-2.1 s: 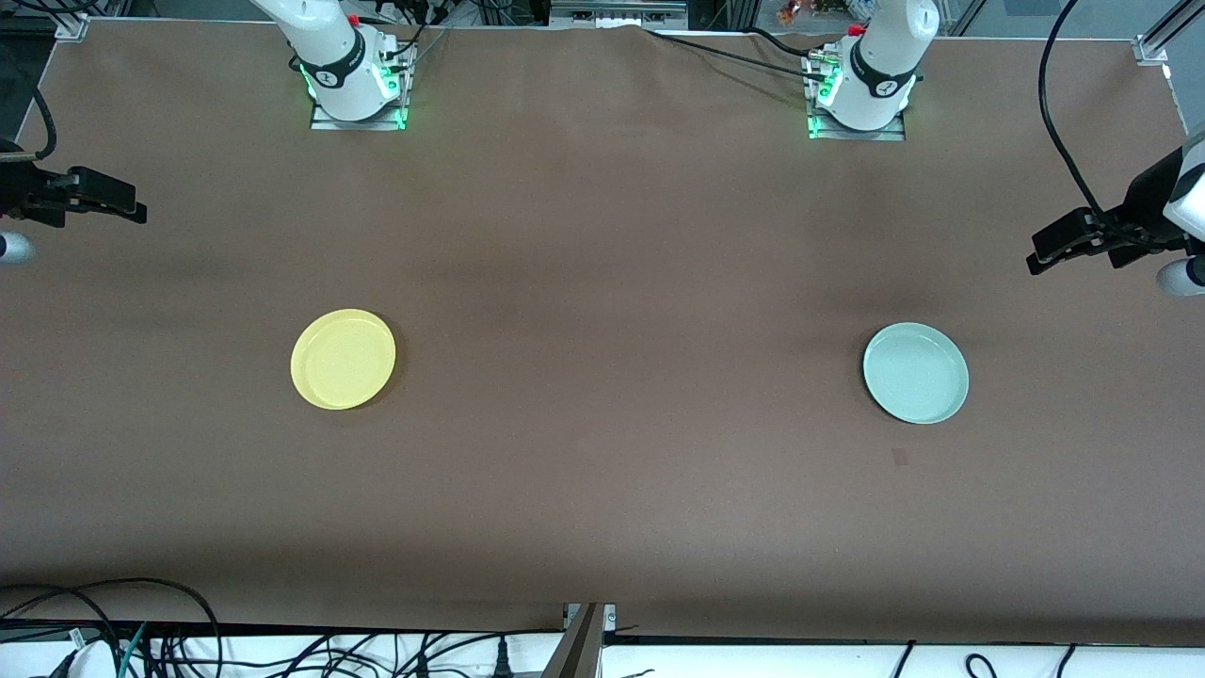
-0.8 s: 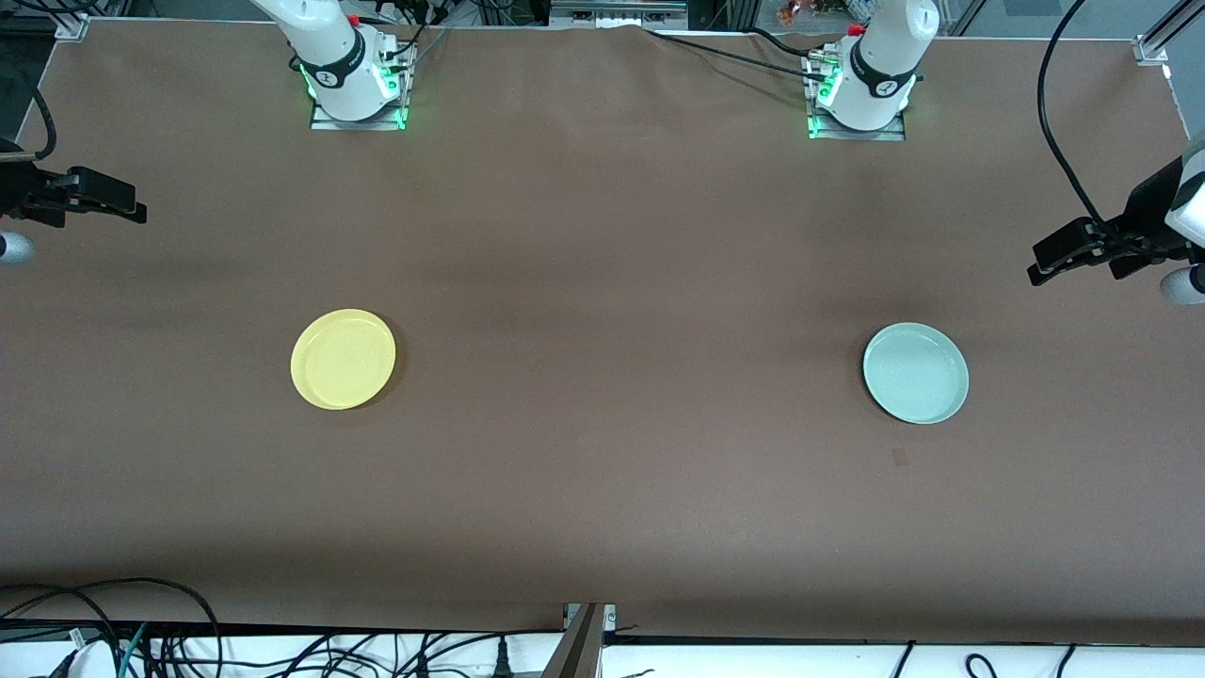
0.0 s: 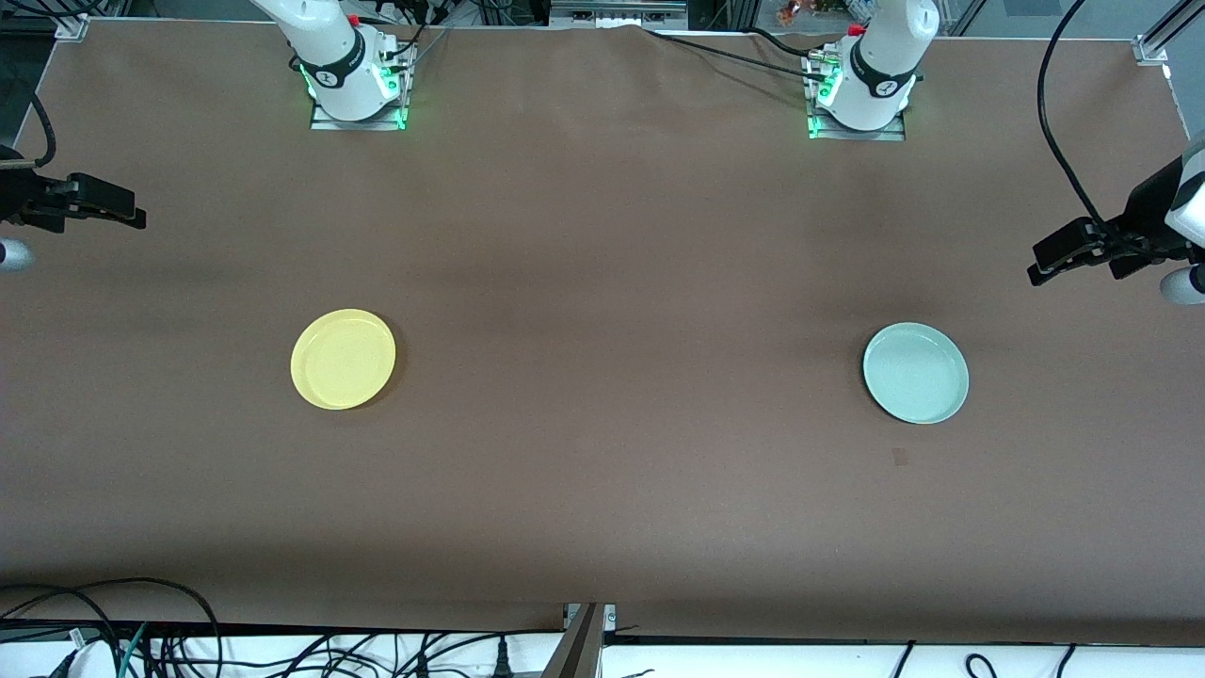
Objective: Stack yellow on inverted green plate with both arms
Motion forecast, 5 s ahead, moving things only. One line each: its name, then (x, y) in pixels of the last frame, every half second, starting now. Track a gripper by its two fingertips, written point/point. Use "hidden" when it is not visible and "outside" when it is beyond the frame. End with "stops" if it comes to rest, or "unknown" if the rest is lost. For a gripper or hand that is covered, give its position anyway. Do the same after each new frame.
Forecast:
robot's left gripper: (1033, 277)/(1109, 271) (1033, 277)/(1109, 271) (1033, 277)/(1109, 271) (1033, 277)/(1109, 271) (1033, 277)/(1109, 270) (1022, 280)/(1096, 273) (1019, 278)/(1093, 271) (1015, 281)/(1088, 274) (996, 306)/(1063, 298) (972, 344)/(1032, 337) (946, 367)/(1001, 363)

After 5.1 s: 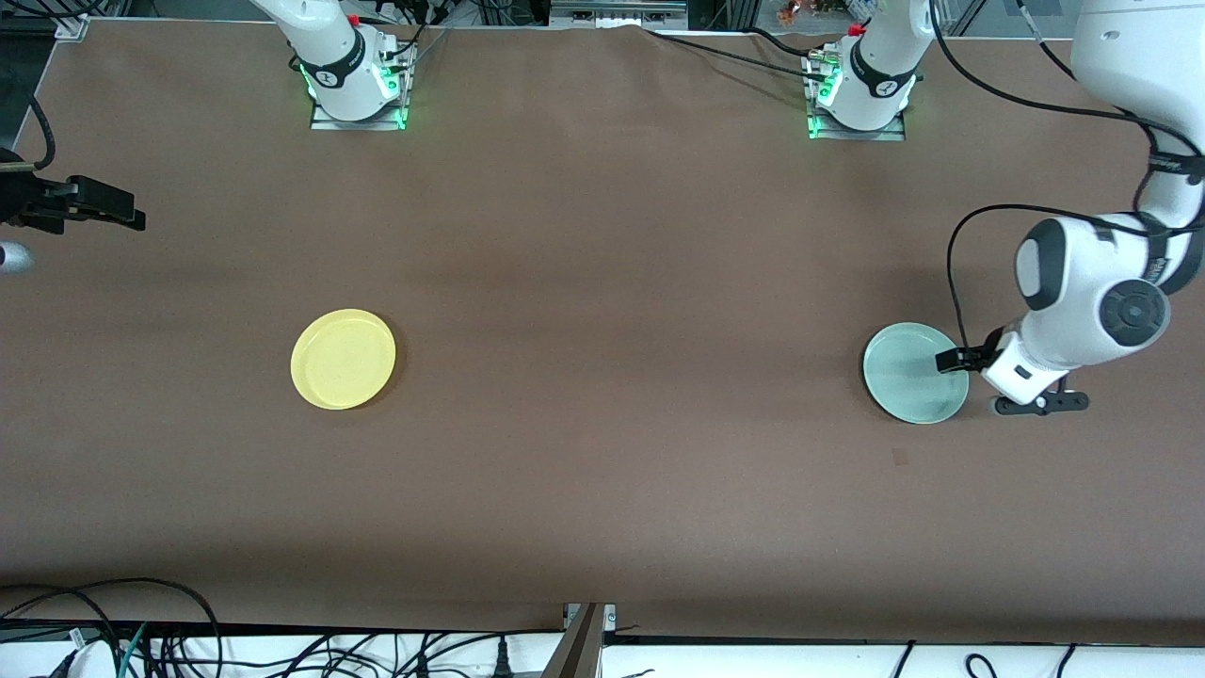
pale green plate: (915, 373) (915, 373) (915, 373) (917, 373) (895, 368) (851, 360) (806, 351) (756, 340) (709, 330) (684, 331) (669, 325)
robot's left gripper: (942, 368)/(996, 364) (944, 369)/(995, 367) (941, 373)/(990, 371) (953, 374)/(974, 374) (962, 376)/(966, 376) (949, 368)/(950, 368) (859, 342)/(861, 342) (790, 316)/(791, 315) (718, 307)/(719, 307) (690, 302)/(690, 301) (678, 304)/(679, 303)
robot's right gripper: (65, 226)/(140, 223) (61, 226)/(135, 223) (61, 226)/(136, 223) (61, 226)/(136, 223) (67, 229)/(141, 226) (86, 244)/(156, 242) (128, 300)/(191, 298) (212, 341)/(259, 345) (263, 348)/(304, 351) (273, 346)/(309, 348) (300, 348)/(302, 348)

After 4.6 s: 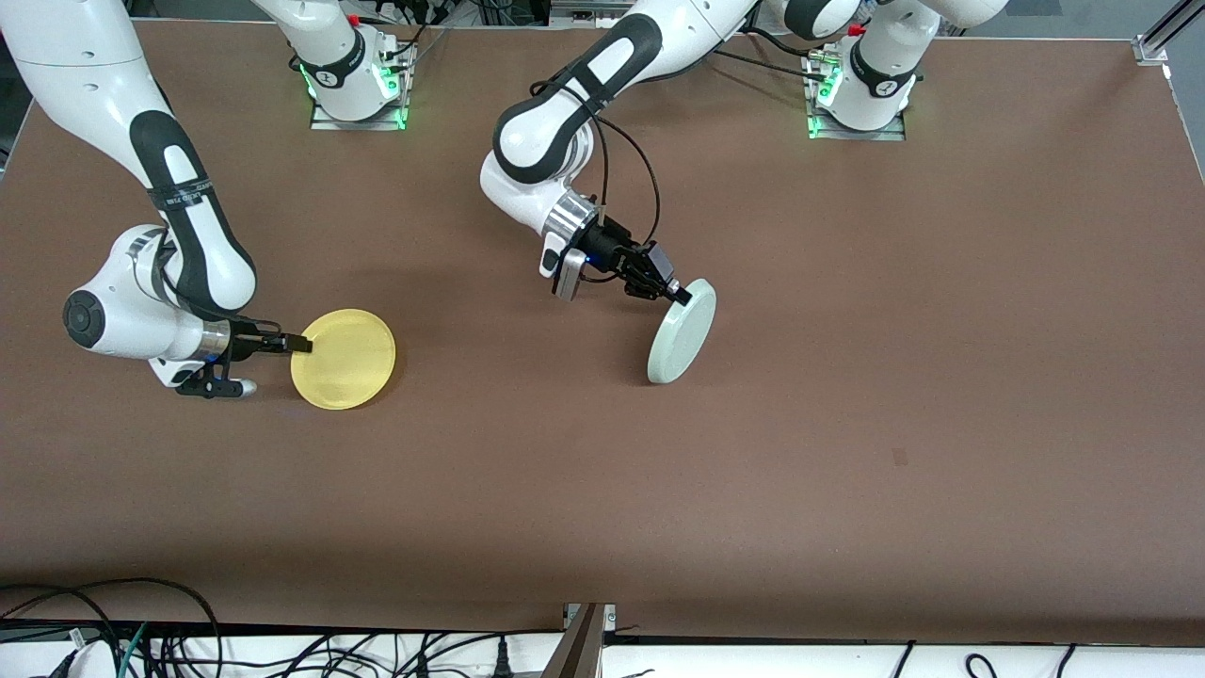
pale green plate: (682, 331) (668, 325) (654, 318) (641, 311) (614, 293) (587, 277) (574, 277) (571, 278) (566, 278) stops
yellow plate: (343, 360) (338, 358) (333, 357) (328, 356) (322, 353) (317, 350) (326, 345) (339, 342) (343, 341) (351, 340) (400, 338)
robot's left gripper: (690, 302)/(690, 302) (677, 303)/(677, 302) (664, 299)/(668, 291) (639, 287)/(648, 263) (606, 256)/(626, 234) (563, 258)/(595, 248) (544, 261)/(582, 257) (540, 262)/(584, 265) (514, 242)/(560, 246) (508, 246)/(555, 251) (534, 300)/(588, 301)
robot's right gripper: (277, 346)/(309, 348) (301, 348)/(302, 348) (294, 350)/(295, 350) (278, 353)/(279, 353) (261, 352)/(262, 352) (264, 350)/(266, 350) (272, 347)/(273, 347) (288, 344)/(289, 343) (290, 344)/(292, 343) (291, 343)/(292, 343) (327, 347)/(328, 347)

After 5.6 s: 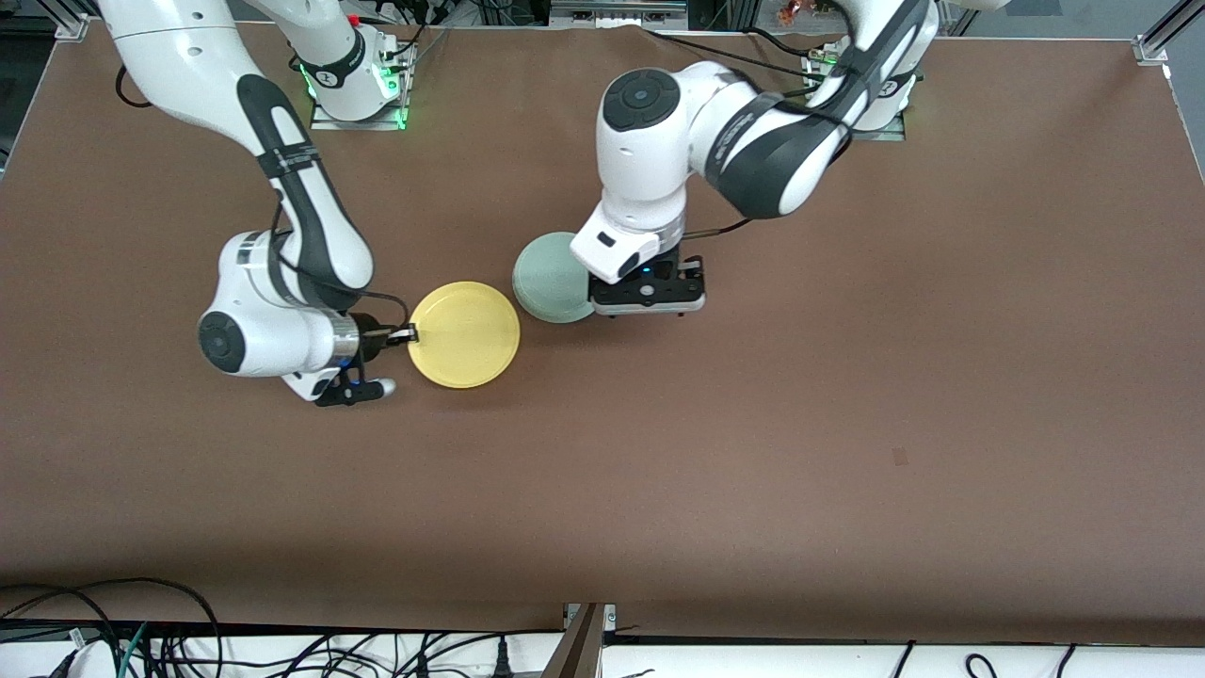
yellow plate: (463, 335) (509, 311) (543, 287) (551, 277) (555, 271) (558, 266) stops
robot's left gripper: (613, 311)/(675, 309) (707, 290)/(778, 292) (881, 256)/(964, 265) (1012, 195)/(1107, 203) (1040, 244)/(1122, 251) (1046, 231)/(1130, 238) (1046, 235)/(1128, 242) (1044, 236)/(1126, 243) (1035, 237)/(1118, 245) stops
robot's right gripper: (412, 338)/(414, 337) (462, 314)/(464, 314) (495, 283)/(497, 282) (506, 271)/(508, 271) (509, 266)/(510, 266) (511, 264)/(512, 264) (514, 267)/(515, 266) (516, 268)/(517, 268) (516, 268)/(517, 268) (519, 266)/(521, 266) (485, 275)/(516, 274)

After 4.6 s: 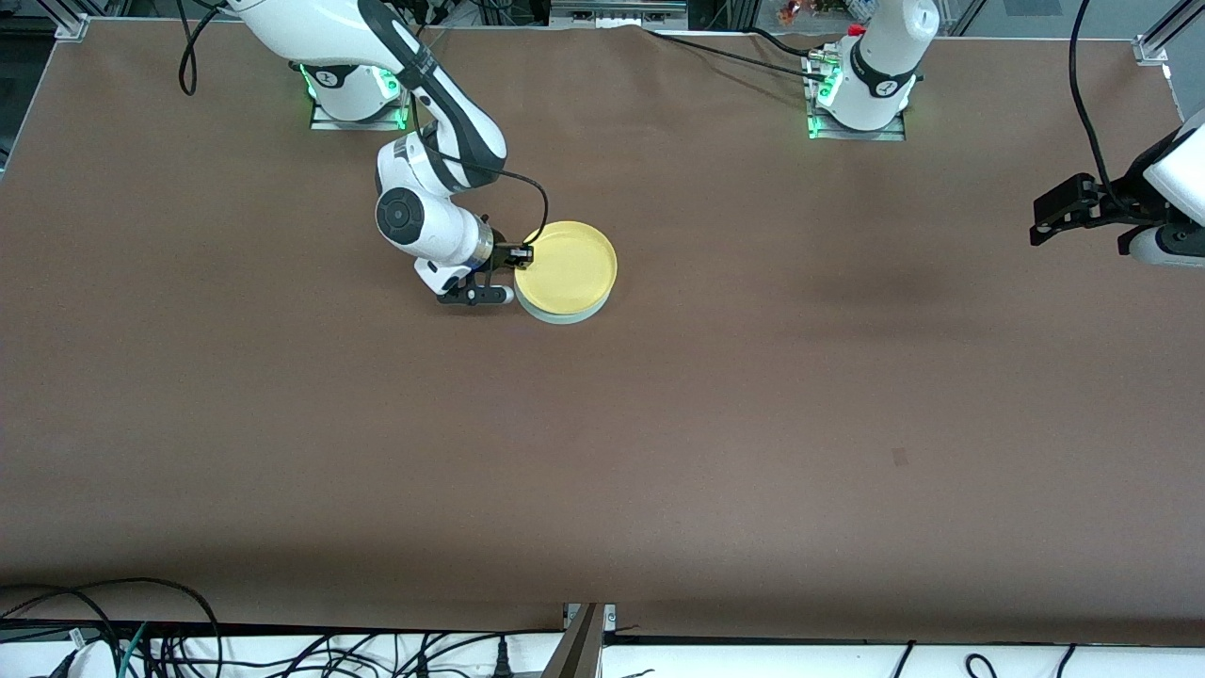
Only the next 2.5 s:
robot's right gripper: (517, 266)/(523, 266) (454, 280)/(496, 279) (306, 303)/(364, 296) (191, 265)/(258, 259) (82, 213)/(159, 210) (86, 203)/(166, 202)

